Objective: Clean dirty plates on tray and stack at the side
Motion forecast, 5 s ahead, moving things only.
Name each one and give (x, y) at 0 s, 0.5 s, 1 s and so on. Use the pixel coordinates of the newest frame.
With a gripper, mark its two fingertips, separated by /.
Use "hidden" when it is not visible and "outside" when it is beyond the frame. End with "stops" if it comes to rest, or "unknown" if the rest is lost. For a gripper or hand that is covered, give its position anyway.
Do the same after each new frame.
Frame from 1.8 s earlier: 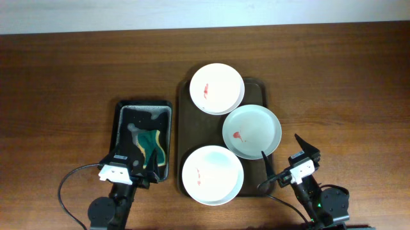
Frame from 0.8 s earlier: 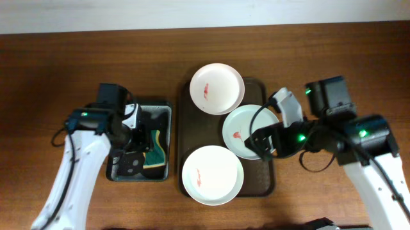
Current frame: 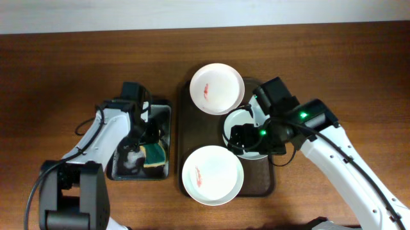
white plate: (213, 175) (213, 175) (215, 167) (214, 160) (213, 158) (219, 158) (224, 159) (230, 161) (229, 165) (229, 160) (230, 149)
pale blue plate: (252, 132) (252, 132) (257, 127) (260, 123) (261, 122) (263, 121) stops
green and yellow sponge: (152, 149) (152, 135) (180, 144) (199, 154) (205, 156) (208, 156) (183, 154) (158, 152) (152, 152) stops
robot's left gripper: (145, 143)/(157, 140) (149, 127)/(149, 127) (176, 134)/(176, 134) (207, 153)/(207, 153) (207, 145)/(207, 145) (203, 151)/(203, 151) (183, 132)/(183, 132) (139, 142)/(156, 140) (133, 135)/(164, 133) stops
robot's right gripper: (229, 148)/(257, 148) (239, 171)/(253, 170) (244, 164)/(244, 164) (245, 162)/(245, 162) (245, 160)/(245, 160) (244, 160)/(244, 160) (243, 161)/(244, 161) (254, 146)/(254, 146) (249, 139)/(254, 138) (255, 163)/(257, 163) (264, 136)/(264, 136)

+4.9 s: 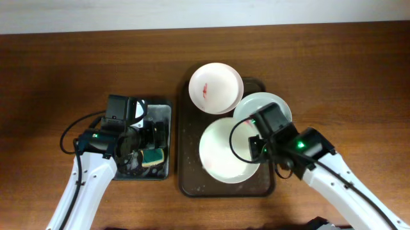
white plate: (229, 150) (232, 144) (234, 137) (261, 131) (324, 126) (338, 126) stops
pale blue plate: (263, 119) (263, 119) (263, 119) (263, 119) (263, 119) (263, 119) (230, 148) (224, 154) (224, 154) (224, 152) (228, 146)
green and yellow sponge: (152, 152) (152, 152) (152, 152) (152, 152) (152, 152) (152, 152) (152, 152) (152, 152) (153, 147) (162, 138) (207, 148)
robot's left gripper: (133, 137)/(164, 134) (133, 137)/(164, 134) (133, 137)/(164, 134) (133, 137)/(164, 134) (133, 136)/(164, 134) (133, 136)/(164, 133) (133, 136)/(164, 133) (148, 158)/(158, 155) (145, 143)/(156, 140) (159, 121)/(159, 121) (214, 138)/(214, 138)
robot's right gripper: (261, 144)/(261, 144) (268, 129)/(268, 129) (257, 132)/(257, 132) (278, 129)/(278, 129) (369, 140)/(369, 140) (280, 114)/(292, 115) (254, 153)/(254, 153) (255, 138)/(272, 135) (256, 139)/(272, 137) (249, 143)/(259, 142) (252, 144)/(253, 144)

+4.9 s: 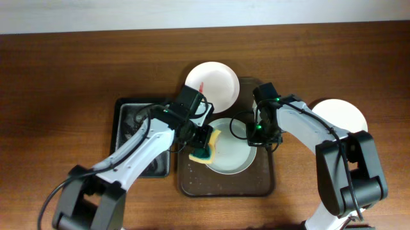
pale blue plate: (228, 146) (227, 146) (225, 146) (223, 145) (234, 142) (234, 137) (237, 131) (238, 128) (265, 125) (342, 127) (338, 125)
green and yellow sponge: (204, 148) (220, 150) (226, 151) (188, 142) (145, 142) stops
robot's left gripper: (206, 139)/(206, 139) (207, 136)/(207, 136) (240, 148)/(240, 148) (188, 125)/(188, 125) (137, 128)/(157, 125) (129, 116)/(158, 114) stops
robot's right gripper: (253, 145)/(254, 145) (250, 145)/(250, 145) (253, 147)/(253, 147) (251, 148)/(251, 148) (267, 136)/(267, 136) (264, 130)/(264, 130) (262, 128)/(262, 128) (261, 127)/(261, 127) (304, 113)/(304, 113) (347, 118)/(356, 128) (229, 86)/(232, 86)

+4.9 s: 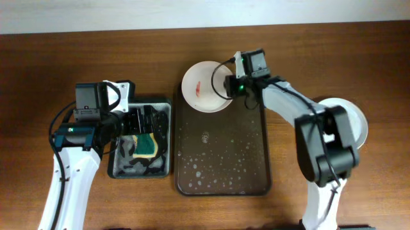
pale pink plate: (209, 86) (220, 124) (224, 139) (224, 139) (224, 139) (224, 139) (223, 138) (222, 137) (220, 142) (227, 138) (231, 133)
green and yellow sponge: (145, 142) (145, 142) (145, 142) (148, 142) (150, 142) (168, 129) (195, 134) (223, 138) (195, 141) (169, 144) (148, 146)
robot's left gripper: (129, 116)/(158, 114) (129, 116)/(158, 114) (128, 128)/(158, 125) (150, 144)/(151, 144) (148, 144)/(148, 144) (186, 121)/(186, 121) (218, 136)/(218, 136) (233, 129)/(233, 129) (194, 130)/(194, 130) (146, 138)/(146, 138) (134, 131)/(164, 125)
robot's right gripper: (225, 84)/(237, 82) (257, 129)/(257, 129) (255, 126)/(271, 124) (255, 129)/(271, 128) (257, 129)/(272, 128) (250, 135)/(261, 134) (248, 141)/(248, 141) (248, 143)/(248, 143) (245, 143)/(245, 143) (248, 146)/(248, 146) (259, 125)/(259, 125)

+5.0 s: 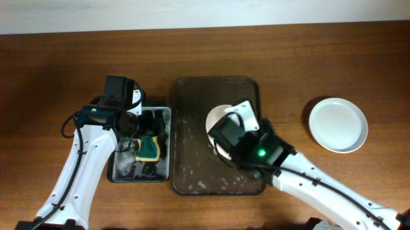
pale pink plate: (231, 133) (233, 131) (225, 135) (221, 138) (224, 138) (231, 134) (227, 134) (218, 135) (211, 132) (203, 128) (216, 134)
green and yellow sponge: (148, 146) (148, 146) (154, 131) (186, 138) (168, 136) (147, 140) (153, 135) (162, 125) (169, 123) (176, 121) (146, 149)
robot's left gripper: (134, 131)/(164, 125) (135, 131)/(165, 125) (154, 133)/(154, 133) (218, 138)/(218, 138) (168, 120)/(168, 120) (133, 123)/(157, 121) (150, 144)/(152, 144) (193, 120)/(193, 120) (207, 136)/(207, 136) (176, 120)/(176, 120) (138, 143)/(152, 141)
robot's right gripper: (259, 125)/(259, 125) (262, 131)/(262, 131) (254, 135)/(254, 135) (254, 139)/(254, 139) (256, 140)/(256, 140) (256, 125)/(256, 125) (250, 139)/(250, 139) (249, 138)/(249, 138) (253, 137)/(253, 138) (232, 126)/(241, 125) (251, 124)/(251, 124)

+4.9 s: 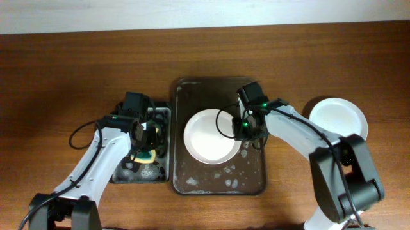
pale pink plate: (213, 136) (228, 127) (246, 120) (289, 119) (337, 123) stops
robot's left gripper: (143, 144)/(146, 144) (132, 131)/(164, 126) (132, 131)/(164, 126) (132, 131)/(164, 126) (132, 130)/(164, 126) (132, 130)/(163, 125) (132, 130)/(163, 125) (122, 126)/(156, 121) (110, 143)/(145, 144) (115, 146)/(148, 146) (115, 146)/(148, 146)
robot's right gripper: (240, 134)/(240, 134) (254, 121)/(254, 121) (258, 118)/(258, 118) (349, 117)/(349, 117) (344, 95)/(358, 105) (293, 148)/(333, 128) (270, 146)/(303, 134) stops

